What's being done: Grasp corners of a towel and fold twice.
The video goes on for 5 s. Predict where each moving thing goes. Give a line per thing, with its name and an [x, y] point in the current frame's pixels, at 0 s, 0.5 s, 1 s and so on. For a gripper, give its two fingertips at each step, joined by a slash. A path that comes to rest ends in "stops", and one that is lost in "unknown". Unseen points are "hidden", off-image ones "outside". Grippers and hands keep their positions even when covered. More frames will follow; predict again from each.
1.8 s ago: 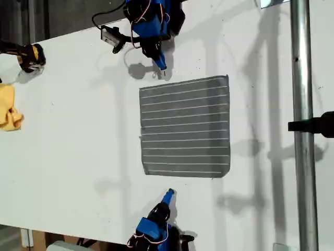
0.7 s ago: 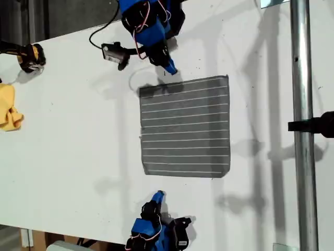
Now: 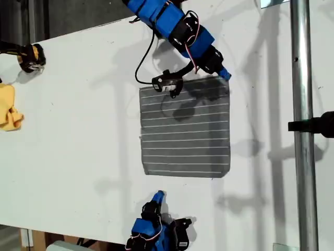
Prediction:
robot's left gripper: [162, 192]/[162, 192] [162, 192]/[162, 192] [162, 192]/[162, 192] [162, 192]/[162, 192] [162, 192]/[162, 192] [162, 192]/[162, 192] [173, 188]/[173, 187] [209, 171]/[209, 171] [212, 172]/[222, 167] [214, 175]/[230, 167] [215, 175]/[229, 168]
robot's right gripper: [225, 77]/[221, 73] [218, 77]/[205, 65] [219, 78]/[207, 66] [220, 80]/[209, 69] [217, 82]/[210, 75] [218, 83]/[218, 83] stops

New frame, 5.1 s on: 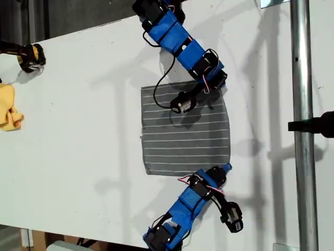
gray striped towel: [185, 129] [187, 129] [188, 130] [189, 131] [178, 130] [169, 131] [157, 133] [156, 134] [160, 133] stops
robot's left gripper: [215, 174]/[227, 167] [211, 176]/[212, 175] [221, 178]/[222, 177] [218, 179]/[219, 179] [178, 172]/[179, 171] [154, 172]/[155, 172] [140, 175]/[140, 175] [147, 177]/[147, 176] [161, 176]/[161, 176] [167, 176]/[167, 175] [172, 176]/[173, 175]
robot's right gripper: [217, 85]/[217, 85] [216, 86]/[216, 86] [228, 81]/[227, 80] [221, 86]/[221, 85] [185, 95]/[185, 95] [156, 95]/[156, 94] [136, 95]/[136, 94] [147, 94]/[147, 93] [159, 86]/[159, 85] [164, 85]/[164, 84] [168, 83]/[167, 83]

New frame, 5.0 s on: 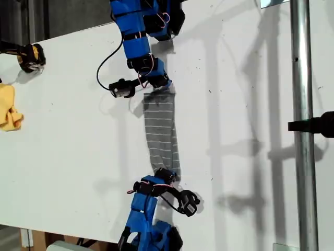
gray striped towel: [161, 135] [161, 136] [161, 136] [161, 137] [161, 138] [161, 138] [161, 137] [162, 136] [161, 124] [160, 113] [161, 116]
robot's left gripper: [172, 176]/[173, 175] [166, 178]/[175, 166] [159, 191]/[163, 183] [167, 191]/[167, 190] [166, 191]/[166, 189] [167, 192]/[167, 190] [168, 193]/[168, 192] stops
robot's right gripper: [168, 83]/[167, 83] [161, 80]/[159, 73] [155, 70]/[154, 61] [164, 65]/[167, 56] [157, 76]/[159, 60] [158, 87]/[157, 69] [160, 94]/[159, 77] [160, 100]/[160, 99] [158, 68]/[158, 67] [151, 95]/[151, 95] [152, 130]/[152, 129]

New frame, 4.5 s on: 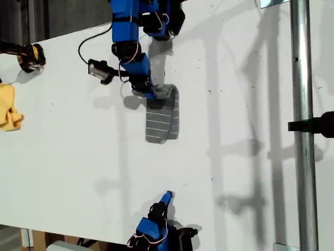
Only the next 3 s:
gray striped towel: [160, 112] [161, 116] [162, 121] [162, 124] stops
robot's right gripper: [151, 99]/[151, 98] [153, 130]/[153, 130] [161, 126]/[160, 116] [142, 116]/[142, 108] [154, 74]/[155, 72] [164, 68]/[165, 62] [165, 67]/[166, 62]

